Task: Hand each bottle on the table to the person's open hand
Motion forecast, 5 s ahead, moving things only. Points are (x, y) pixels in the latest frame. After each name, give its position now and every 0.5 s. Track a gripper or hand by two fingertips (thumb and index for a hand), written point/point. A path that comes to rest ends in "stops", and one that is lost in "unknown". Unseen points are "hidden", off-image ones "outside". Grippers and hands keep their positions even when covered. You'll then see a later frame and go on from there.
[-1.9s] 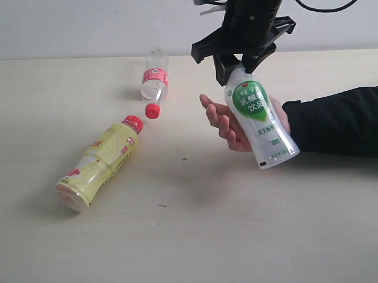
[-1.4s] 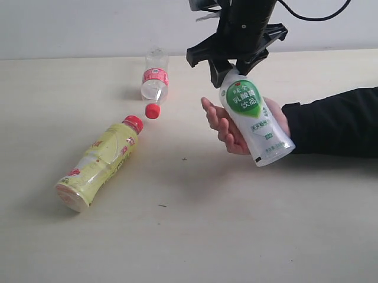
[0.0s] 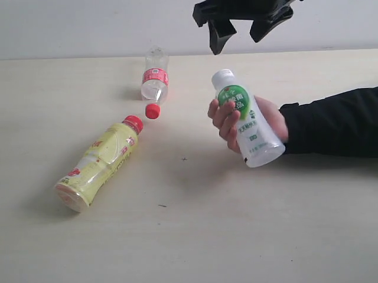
white bottle with green label: (247, 119) (321, 46) hidden hidden hidden hidden hidden hidden hidden hidden hidden
person's hand: (243, 91)/(213, 103) (309, 23)/(282, 39) outside outside outside outside outside (238, 50)/(187, 77) (233, 57)/(185, 86) (230, 60)/(184, 89) (229, 62)/(184, 91)
robot's left gripper: outside outside outside outside outside outside outside outside outside outside (47, 115)/(50, 117)
robot's right gripper: (213, 50)/(251, 39) (253, 46)/(275, 41) outside outside outside outside stops

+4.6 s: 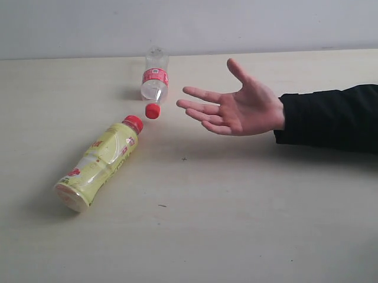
yellow bottle with red cap: (99, 163) (99, 163) (99, 163) (99, 163) (101, 164) (105, 165) (134, 154) (179, 133) (224, 112) (237, 103) (241, 112)
person's hand: (230, 60)/(184, 90) (229, 62)/(184, 91) (229, 64)/(184, 92) (229, 65)/(185, 94) (226, 70)/(184, 97) (223, 74)/(184, 99) (223, 76)/(184, 100) (223, 77)/(184, 101) (224, 78)/(184, 102) (227, 81)/(185, 106) (231, 87)/(188, 113)
robot's left gripper: outside (65, 123)/(75, 130) (80, 130)/(106, 145) (82, 123)/(108, 140) (96, 145)/(127, 165) (100, 156)/(131, 174) (94, 158)/(124, 173) (99, 109)/(143, 116) (207, 119)/(253, 118) (222, 106)/(264, 100) (225, 124)/(264, 118)

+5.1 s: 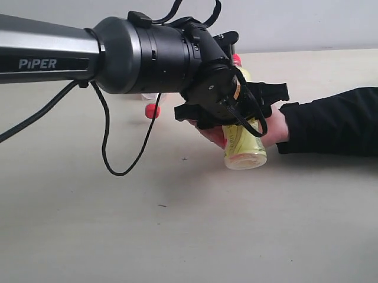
yellow bottle with red cap: (242, 115) (242, 120) (236, 121) (232, 120) (235, 117) (246, 107) hidden hidden hidden hidden hidden
person's hand: (232, 88)/(189, 114) (233, 93)/(189, 121) (233, 94)/(187, 123) (232, 92)/(182, 115) (237, 84)/(188, 102) (248, 64)/(204, 67) outside outside outside outside outside
robot's left gripper: (227, 123)/(266, 117) (227, 129)/(265, 123) (225, 130)/(269, 123) (218, 120)/(268, 115) (206, 79)/(260, 84) (150, 53)/(150, 53) (15, 89)/(15, 89) (42, 65)/(42, 65) (42, 62)/(42, 63) (42, 62)/(42, 63) (47, 76)/(48, 76)

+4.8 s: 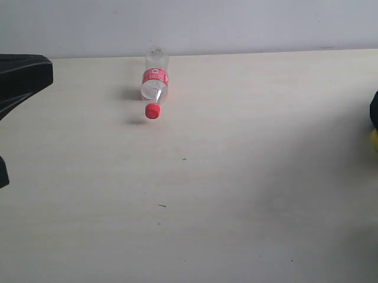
person's hand: outside outside outside (342, 3)/(287, 8) (267, 49)/(223, 65) (222, 78)/(184, 100) (222, 78)/(184, 100) (223, 79)/(185, 100) stops
robot's left gripper: (43, 65)/(43, 65) (61, 84)/(62, 84) (92, 18)/(92, 18) (103, 5)/(103, 5) outside outside (148, 7)/(180, 9) (143, 43)/(176, 43) (153, 59)/(183, 57) (150, 74)/(179, 72) (149, 79)/(175, 78)

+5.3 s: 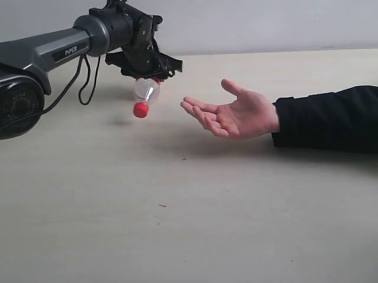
clear bottle with red label: (149, 81) (143, 32) (142, 42) (210, 99) (239, 104) (241, 117) (242, 128) (243, 128) (242, 127) (254, 113) (275, 90)
person's hand: (224, 81)/(185, 98) (224, 81)/(185, 98) (225, 80)/(185, 98) (226, 80)/(185, 100) (230, 85)/(191, 107) (233, 92)/(193, 115) (234, 97)/(194, 120) (234, 97)/(193, 120) (235, 95)/(189, 117) (246, 78)/(200, 100) (263, 52)/(221, 75)
robot's left gripper: (145, 75)/(169, 78) (128, 14)/(159, 16) (134, 11)/(171, 18) (194, 93)/(234, 88) (221, 101)/(259, 88) (228, 107)/(263, 95) (229, 123)/(263, 113) (223, 126)/(276, 112) (223, 108)/(282, 92) outside outside

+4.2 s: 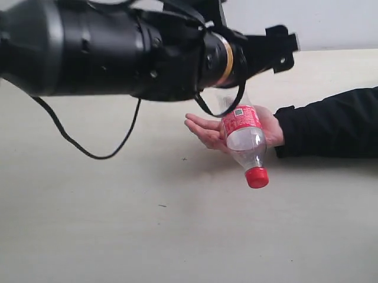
clear bottle with red label: (241, 126) (262, 103) (283, 81) (300, 62) hidden hidden hidden hidden hidden hidden hidden
person's hand: (235, 93)/(187, 116) (253, 67)/(208, 90) (270, 41)/(230, 65) (284, 21)/(247, 45) outside outside outside outside outside outside outside
robot's left gripper: (224, 67)/(289, 49) outside outside outside outside outside outside outside outside outside outside

